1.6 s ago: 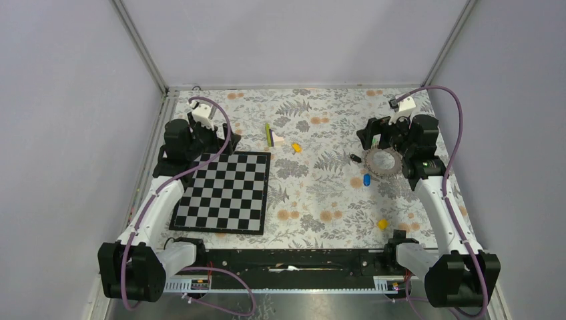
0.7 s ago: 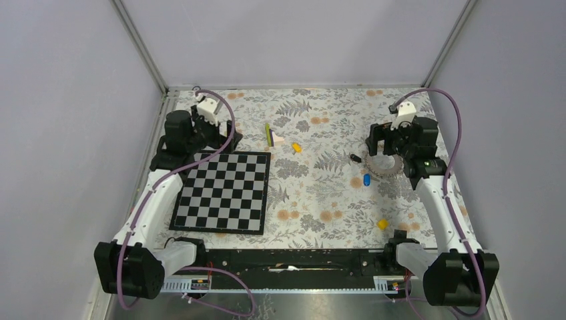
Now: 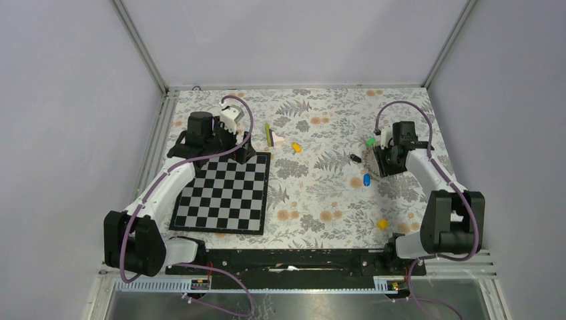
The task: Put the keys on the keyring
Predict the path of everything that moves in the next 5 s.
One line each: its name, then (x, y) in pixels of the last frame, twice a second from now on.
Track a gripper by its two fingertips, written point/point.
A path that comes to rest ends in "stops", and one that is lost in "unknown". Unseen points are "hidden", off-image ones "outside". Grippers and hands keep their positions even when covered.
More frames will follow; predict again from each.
robot's right gripper: (382, 174)/(391, 172) (387, 175)/(393, 173) (391, 179)/(397, 177) (395, 175)/(395, 174) (390, 176)/(390, 176) stops

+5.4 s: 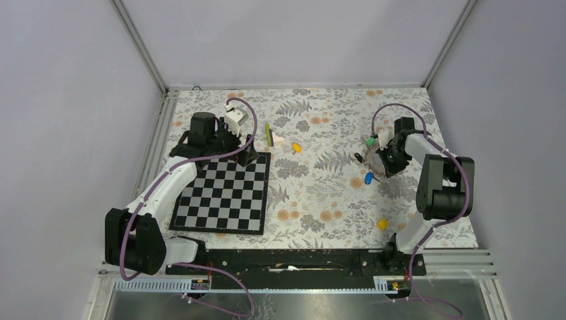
large metal keyring with tagged keys: (380, 161) (376, 161) (369, 154) (359, 168) (333, 157) (327, 165) (321, 172) (322, 175) (323, 174) (320, 176) (317, 178)
robot's left gripper: (241, 143)/(258, 155) (241, 143)/(258, 155) (260, 148)/(274, 163) (291, 125)/(300, 144) (311, 136)/(312, 150) (321, 145)/(321, 156) (321, 154)/(321, 160) (322, 156)/(321, 161) (323, 159)/(322, 162) (321, 161)/(321, 161) (320, 162)/(320, 162)
robot's right gripper: (388, 176)/(388, 176) (383, 174)/(383, 174) (378, 163)/(378, 163) (359, 153)/(359, 153) (335, 143)/(335, 143) (327, 154)/(327, 154) (326, 158)/(326, 158) (325, 159)/(325, 159) (325, 160)/(325, 160) (325, 161)/(326, 158) (326, 161)/(329, 150)

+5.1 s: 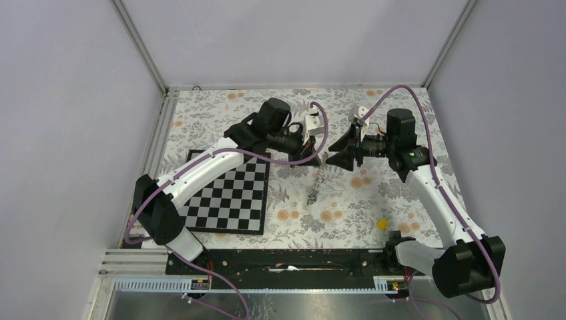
robot's left gripper: (321, 164)/(321, 164) (322, 164)/(322, 164) (322, 163)/(322, 163) (321, 163)/(321, 163) (320, 163)/(320, 163) (312, 155)/(313, 162) (314, 154)/(314, 165) (315, 153)/(315, 157) (315, 157)/(315, 160) stops
robot's right gripper: (325, 161)/(328, 149) (324, 163)/(326, 155) (324, 161)/(324, 161) (322, 163)/(323, 159) (322, 163)/(322, 163) (321, 160)/(321, 160) stops

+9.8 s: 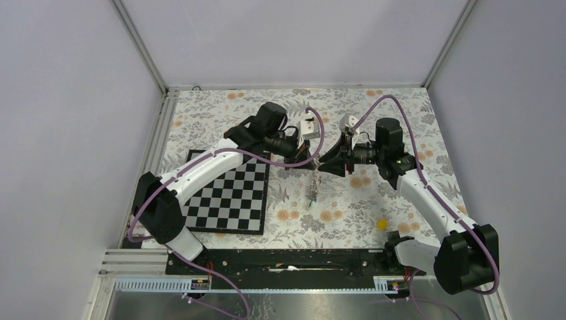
large metal keyring with tagged keys: (315, 181) (295, 176) (283, 176) (277, 179) stops
robot's left gripper: (315, 167)/(315, 167) (295, 161)/(295, 161) (282, 163)/(282, 163) (277, 168)/(277, 168) stops
robot's right gripper: (318, 168)/(319, 160) (319, 154)/(328, 137) (312, 141)/(323, 128) (300, 146)/(308, 133) (297, 146)/(300, 138) (296, 146)/(297, 143) (296, 144)/(297, 143) (297, 145)/(297, 145) (300, 150)/(300, 150) (299, 151)/(300, 148) (299, 148)/(300, 145)

